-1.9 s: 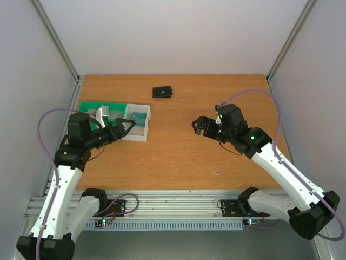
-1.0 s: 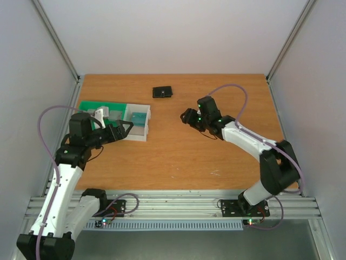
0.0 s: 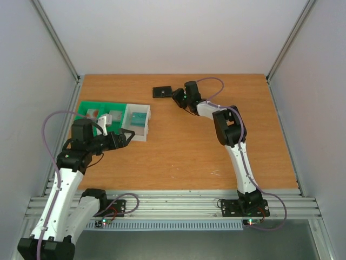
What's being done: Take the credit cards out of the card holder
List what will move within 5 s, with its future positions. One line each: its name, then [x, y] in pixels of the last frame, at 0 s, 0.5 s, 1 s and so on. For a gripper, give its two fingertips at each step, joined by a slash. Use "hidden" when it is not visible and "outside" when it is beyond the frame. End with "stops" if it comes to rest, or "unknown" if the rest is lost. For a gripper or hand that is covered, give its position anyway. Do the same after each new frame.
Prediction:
black card holder: [162, 92] [162, 92] [162, 92] [171, 108] [175, 128] [174, 144] [173, 151] [173, 157] stops
robot's left gripper: [119, 136]/[134, 133] [120, 136]/[134, 133] [120, 136]/[134, 133] [119, 136]/[134, 133] [121, 138]/[136, 135] [129, 141]/[142, 139] [131, 143]/[143, 140] [128, 143]/[141, 141] stops
robot's right gripper: [171, 94]/[174, 99] [170, 94]/[172, 96] [172, 95]/[172, 95] [182, 104]/[182, 105] [184, 125]/[184, 125] [181, 143]/[181, 144] [182, 146]/[183, 147] [178, 154]/[184, 155] [174, 152]/[182, 154] [175, 154]/[181, 156] [178, 154]/[178, 154]

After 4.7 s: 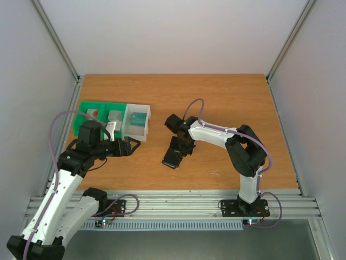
black card holder: [172, 157] [172, 157] [170, 155] [160, 152] [156, 154] [158, 158] [159, 161] [162, 164] [161, 164] [156, 166] [160, 166]
robot's left gripper: [126, 143]/[140, 143] [126, 143]/[140, 143] [129, 145]/[140, 142] [142, 150]/[149, 144] [148, 145]/[149, 144] [150, 149]/[151, 149] [152, 152]/[153, 151] [149, 157]/[154, 153] [147, 156]/[154, 151] [147, 160]/[154, 155] [149, 159]/[153, 156]
robot's right gripper: [176, 154]/[180, 155] [177, 153]/[178, 154] [174, 150]/[174, 150] [163, 146]/[163, 146] [159, 147]/[159, 147] [165, 150]/[166, 150] [169, 153]/[169, 153] [173, 156]/[174, 156] [166, 154]/[166, 154] [160, 154]/[160, 154] [166, 154]/[166, 154]

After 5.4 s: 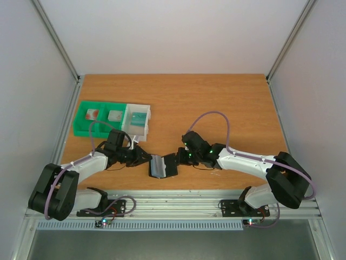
robot's right gripper: [175, 158]/[176, 158] [172, 155]/[181, 155] [155, 162]/[169, 162] [155, 165]/[168, 165] [157, 165]/[167, 165] [155, 166]/[166, 166] [156, 166]/[166, 166] [160, 166]/[168, 165] [157, 165]/[167, 165] [155, 166]/[165, 166] [154, 166]/[165, 166]

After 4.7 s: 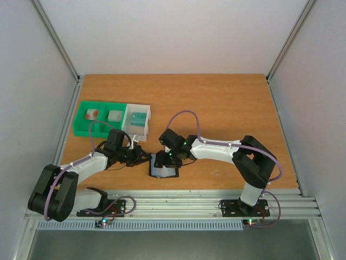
robot's left gripper: [151, 158]/[151, 157] [151, 158]/[151, 157] [151, 158]/[151, 158] [151, 158]/[151, 158] [147, 157]/[151, 155] [150, 158]/[155, 156] [159, 162]/[163, 160] stops
robot's right gripper: [155, 166]/[165, 166] [155, 166]/[164, 166] [159, 165]/[168, 165] [172, 165]/[180, 164] [173, 163]/[176, 163] [174, 166]/[176, 166] [175, 167]/[176, 167] [175, 167]/[175, 167] stops

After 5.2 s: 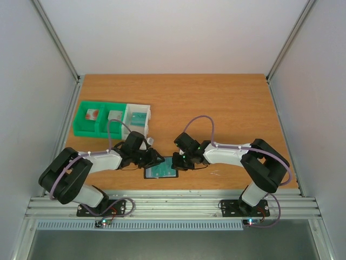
teal VIP credit card: [169, 167] [169, 167] [169, 167] [169, 167] [168, 167] [168, 167] [167, 167] [167, 167] [166, 167] [164, 167] [159, 165]
robot's left gripper: [159, 162]/[164, 160] [159, 163]/[163, 160] [159, 163]/[163, 160] [161, 163]/[164, 161] [162, 163]/[162, 163] [162, 163]/[162, 163] [159, 165]/[161, 164] [159, 165]/[162, 164] [161, 165]/[162, 164] [160, 164]/[160, 164] [155, 163]/[155, 163]

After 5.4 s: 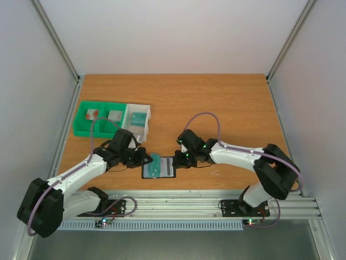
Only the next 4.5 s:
teal VIP credit card: [155, 164] [167, 167] [170, 172] [169, 173] [168, 164] [168, 141] [167, 130] [164, 127] [154, 123] [144, 118]
robot's left gripper: [152, 160]/[152, 160] [163, 163]/[163, 163] [166, 167]/[166, 167] [166, 168]/[166, 168] [160, 155]/[164, 157] [153, 147]/[158, 143] [157, 140]/[159, 136] [157, 135]/[157, 135] [152, 131]/[152, 131] [138, 122]/[138, 122]
robot's right gripper: [173, 165]/[175, 165] [171, 156]/[174, 154] [173, 164]/[175, 162] [172, 166]/[173, 165] [171, 161]/[171, 161] [174, 136]/[174, 136] [175, 126]/[175, 126] [174, 127]/[174, 127] [173, 129]/[178, 136] [176, 135]/[186, 142]

